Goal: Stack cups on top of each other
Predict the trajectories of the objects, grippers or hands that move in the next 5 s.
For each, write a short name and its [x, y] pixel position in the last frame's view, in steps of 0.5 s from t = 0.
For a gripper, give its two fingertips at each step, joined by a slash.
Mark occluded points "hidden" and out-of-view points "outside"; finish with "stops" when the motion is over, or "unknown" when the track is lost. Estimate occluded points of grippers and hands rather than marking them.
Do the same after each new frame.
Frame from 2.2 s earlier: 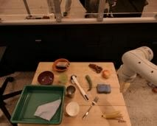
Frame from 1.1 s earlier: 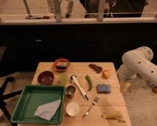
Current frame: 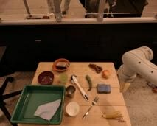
robot's right gripper: [122, 92]/[117, 74] [122, 92]/[117, 74] [121, 91]/[115, 74] [118, 91]/[109, 74] [114, 90]/[104, 75] [114, 90]/[103, 75] [108, 90]/[97, 76] [100, 89]/[87, 77] [93, 88]/[80, 77] [94, 88]/[80, 77] [92, 88]/[79, 78]

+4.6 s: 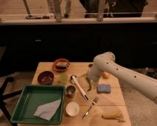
translucent green cup: [63, 79] [63, 79] [63, 79] [63, 79] [63, 79] [63, 79] [63, 79] [64, 79] [65, 80] stops
robot's right gripper: [94, 88]/[81, 77] [90, 88]/[78, 77] [86, 85]/[74, 76] [81, 84]/[67, 77] [78, 84]/[64, 78] [76, 83]/[62, 78] [77, 84]/[63, 79] [76, 85]/[64, 80] [72, 84]/[68, 82] [71, 83]/[70, 83] [69, 82]/[69, 82]

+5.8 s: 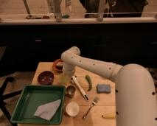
translucent green cup: [64, 79] [64, 77] [65, 75] [66, 74] [67, 75] [68, 77] [70, 79] [71, 82] [70, 84] [69, 85] [69, 86]
robot's right gripper: [68, 80]/[67, 79] [67, 78]/[67, 78] [68, 76]/[67, 76] [70, 75]/[69, 74] [72, 77]/[71, 76] [72, 78]/[71, 77] [74, 80]/[73, 79] [76, 83]/[75, 82] [75, 85]/[74, 85] [73, 86]/[72, 86] [74, 87]/[73, 86]

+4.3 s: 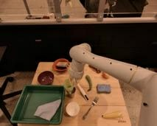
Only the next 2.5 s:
robot's right gripper: [74, 86]/[73, 86] [73, 87]/[72, 86] [74, 87]/[73, 87] [75, 88]/[74, 87] [78, 90]/[70, 86] [83, 91]/[67, 84]

